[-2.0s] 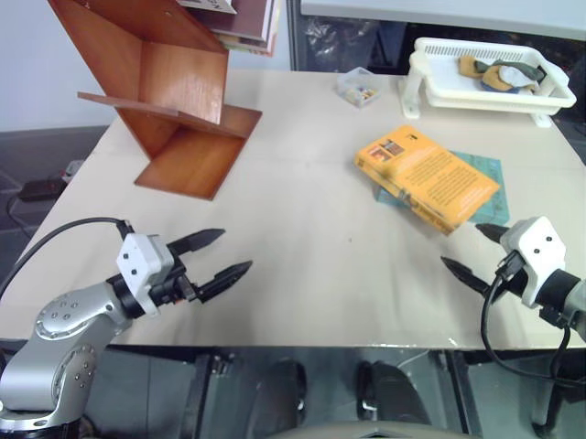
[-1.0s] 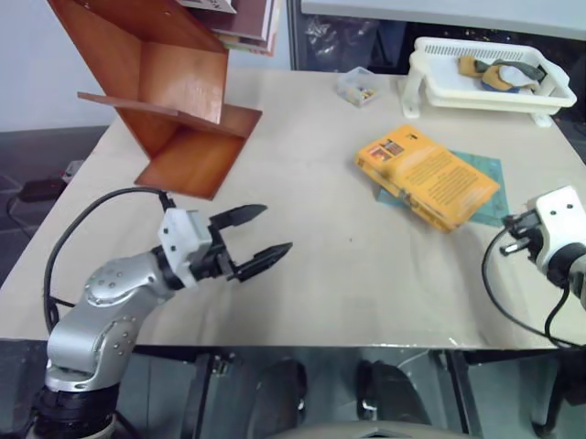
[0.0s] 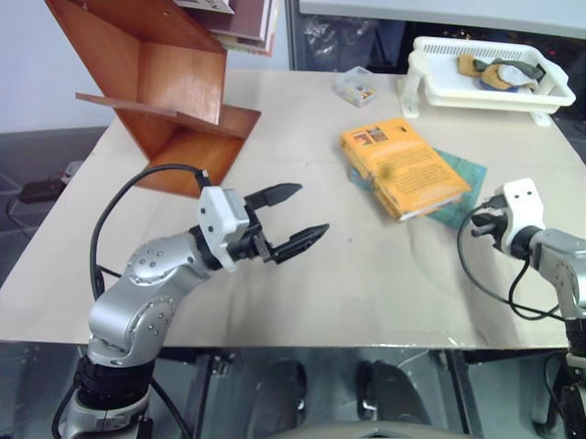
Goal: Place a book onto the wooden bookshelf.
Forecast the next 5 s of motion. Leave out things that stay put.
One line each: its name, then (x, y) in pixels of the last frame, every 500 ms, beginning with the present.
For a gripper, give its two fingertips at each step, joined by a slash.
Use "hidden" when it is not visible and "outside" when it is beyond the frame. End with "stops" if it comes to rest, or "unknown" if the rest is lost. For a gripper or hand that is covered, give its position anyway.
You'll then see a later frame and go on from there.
yellow book: (403, 169) (393, 163) (387, 161) (377, 161) (383, 162) (384, 163) (387, 163) stops
teal book: (418, 178) (410, 175) (404, 173) (400, 174) (407, 175) (409, 175) stops
left gripper: (302, 186)/(330, 225) (299, 184)/(326, 219) (297, 187)/(327, 210) (280, 197)/(312, 214) (290, 178)/(318, 183) (309, 169)/(333, 174) (319, 165)/(341, 173) (322, 164)/(345, 172) (341, 169)/(361, 167) (356, 176)/(372, 160) (361, 178)/(373, 161)
right gripper: (483, 214)/(473, 219) (483, 215)/(468, 223) (447, 156)/(441, 166) (428, 165)/(421, 174) (457, 166)/(433, 191) (446, 195)/(404, 223) (440, 207)/(398, 237) (483, 191)/(442, 224) (471, 183)/(431, 220) (460, 184)/(420, 221) (460, 185)/(418, 223)

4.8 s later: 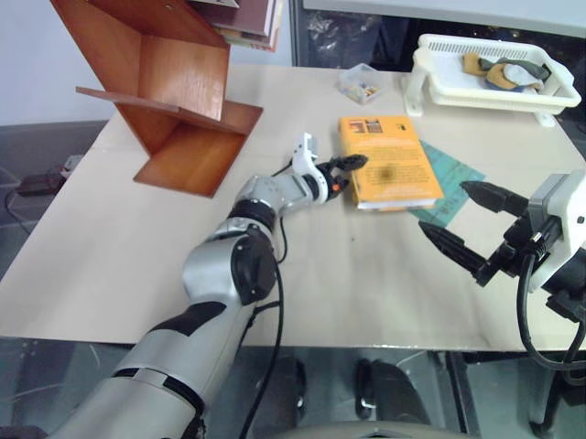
yellow book: (387, 163) (398, 162) (390, 159) (380, 159) (400, 172) (399, 171) (388, 160) (376, 145) (363, 131) (305, 120) (229, 103)
left gripper: (356, 177)/(368, 159) (367, 180)/(380, 165) (363, 178)/(375, 165) (355, 177)/(366, 166) (371, 187)/(383, 177) (370, 182)/(382, 165) (358, 172)/(369, 158) (343, 161)/(353, 152) (328, 149)/(337, 146) (271, 126)/(279, 136) (203, 95)/(211, 113)
right gripper: (460, 184)/(418, 222) (460, 186)/(418, 224) (460, 187)/(418, 226) (457, 188)/(416, 227) (454, 188)/(413, 227) (455, 193)/(414, 230) (456, 192)/(414, 228) (456, 190)/(415, 226) (457, 188)/(416, 223) (443, 175)/(407, 213) (429, 158)/(396, 199)

